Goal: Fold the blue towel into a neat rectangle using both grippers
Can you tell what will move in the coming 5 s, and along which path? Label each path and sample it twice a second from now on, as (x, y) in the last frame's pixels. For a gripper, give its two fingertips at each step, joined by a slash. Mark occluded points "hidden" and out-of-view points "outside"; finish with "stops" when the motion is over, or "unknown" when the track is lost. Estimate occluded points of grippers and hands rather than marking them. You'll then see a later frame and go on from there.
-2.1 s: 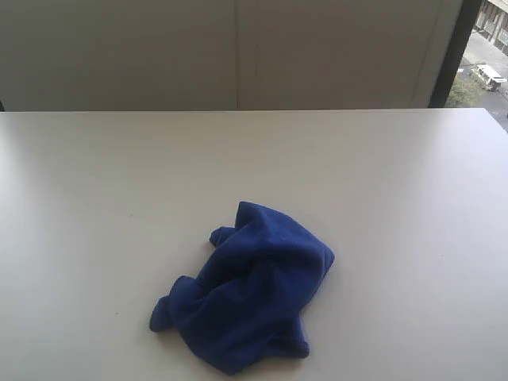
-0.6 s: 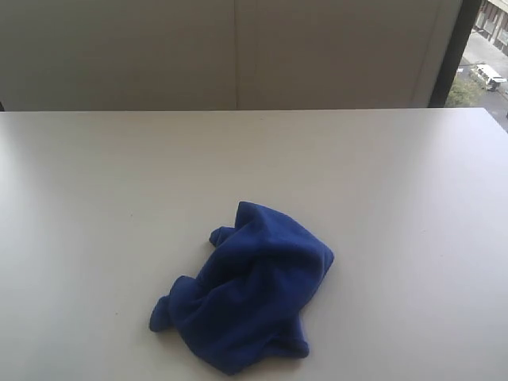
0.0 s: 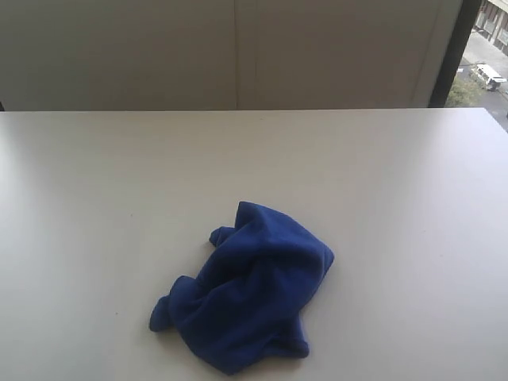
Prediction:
blue towel: (248, 289) (248, 289) (248, 289) (248, 289) (248, 289) (248, 289) (248, 289) (248, 289) (207, 243) (166, 196) (131, 177)
robot's left gripper: outside outside outside (212, 277)/(214, 279) (253, 320)/(275, 350) (260, 315)/(282, 346) (258, 327)/(277, 355) (261, 327)/(266, 338) (253, 219)/(255, 223) outside outside

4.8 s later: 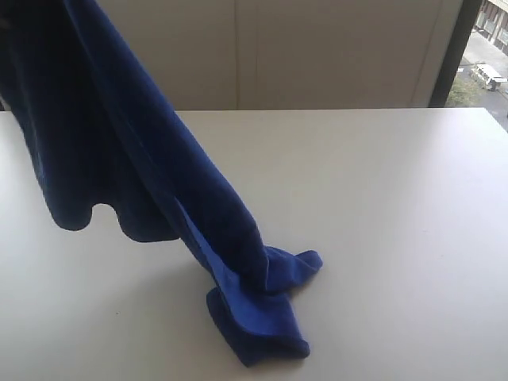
blue towel: (136, 170) (124, 187) (124, 187) (122, 187) (121, 187) (144, 191) (184, 197) (222, 198) (230, 242) (221, 288) (220, 294)
robot's left gripper: outside outside outside outside outside outside outside outside outside (39, 173)/(42, 178) (8, 183)/(33, 215)
robot's right gripper: outside outside (391, 280)/(393, 279) (304, 350)/(321, 316) (281, 344)/(290, 317) (286, 315)/(287, 313) (421, 151)/(421, 150) outside outside (400, 167)/(400, 166) (367, 190)/(379, 169)

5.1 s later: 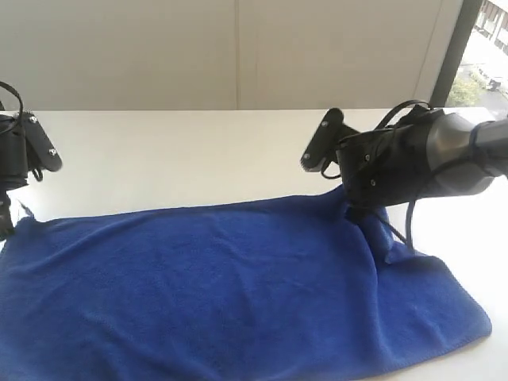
blue towel: (221, 295) (221, 295) (221, 295) (213, 303) (202, 306) stops
robot's left gripper: outside/(10, 204) (104, 185)/(119, 194) (173, 265)/(176, 267) (174, 260)/(176, 262) (172, 287)/(174, 289) (168, 306)/(170, 308) stops
robot's right gripper: (376, 184)/(397, 151) (396, 158)/(423, 128) (370, 283)/(371, 283) (322, 330)/(322, 330) (323, 243)/(323, 242) (401, 268)/(401, 268) (365, 257)/(365, 257) (309, 254)/(310, 254) (384, 232)/(384, 231) (362, 249)/(362, 249) (291, 251)/(291, 251)

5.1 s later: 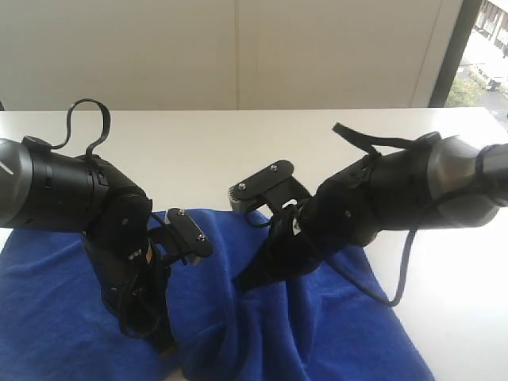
blue towel: (202, 306) (202, 306) (200, 306) (196, 307) (192, 308) (192, 308) (193, 307) (202, 302) (190, 309) stops
robot's right gripper: (273, 263)/(273, 263) (366, 239)/(367, 239) (343, 253)/(343, 253) (281, 271)/(281, 271) (250, 284)/(250, 284) (276, 252)/(306, 237) (289, 267)/(295, 264) (324, 228)/(325, 227) (233, 346)/(261, 307) (253, 282)/(287, 262) (234, 306)/(266, 286)

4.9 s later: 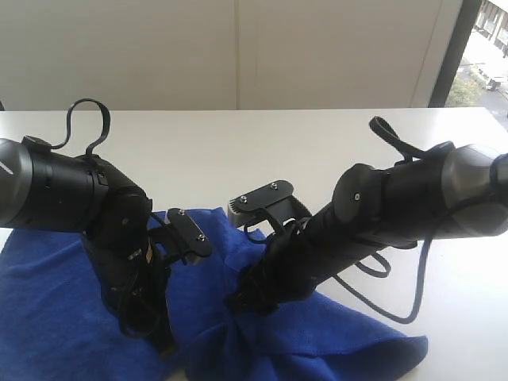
blue towel: (190, 309) (190, 309) (190, 309) (192, 303) (204, 299) (206, 297) (206, 297) (215, 298) (226, 300) (233, 302) (233, 302)
robot's left gripper: (168, 306)/(170, 309) (168, 306)/(170, 309) (168, 306)/(170, 309) (169, 307)/(171, 309) (169, 307)/(171, 309) (169, 307)/(171, 309) (151, 258)/(153, 260) (84, 213)/(87, 215) (28, 261)/(31, 264) (9, 273)/(12, 276) outside
robot's right gripper: (238, 306)/(271, 285) (238, 307)/(259, 293) (247, 290)/(249, 289) (317, 205)/(318, 204) (341, 203)/(342, 202) (344, 195)/(373, 178) (388, 222)/(392, 220) (407, 342)/(407, 342) (456, 371)/(456, 371) (484, 342)/(484, 342) (178, 306)/(178, 306)

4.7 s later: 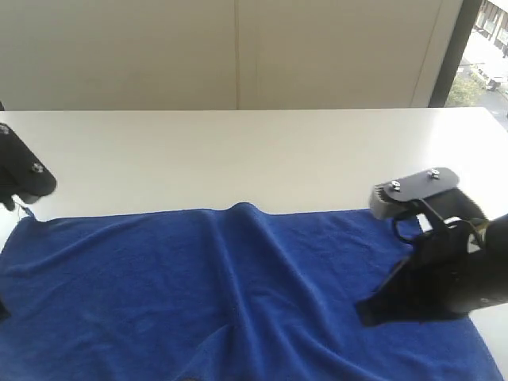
blue towel: (233, 302) (233, 302) (233, 302) (234, 301) (252, 296) (258, 294) (258, 294) (258, 294) (258, 294) (258, 294) (253, 294)
robot's left gripper: outside/(1, 255) outside outside outside outside (41, 227)/(45, 226) (72, 200)/(74, 198) (49, 256)/(71, 241) (44, 263)/(72, 246) (61, 261)/(77, 251) (60, 260)/(64, 258)
robot's right gripper: (394, 304)/(394, 304) (46, 327)/(55, 316) outside/(12, 370) outside/(20, 375) (93, 281)/(104, 275) (178, 233)/(194, 219) (280, 255)/(281, 255) (286, 271)/(286, 271) (284, 269)/(284, 269) (280, 265)/(281, 265) (277, 260)/(277, 260)

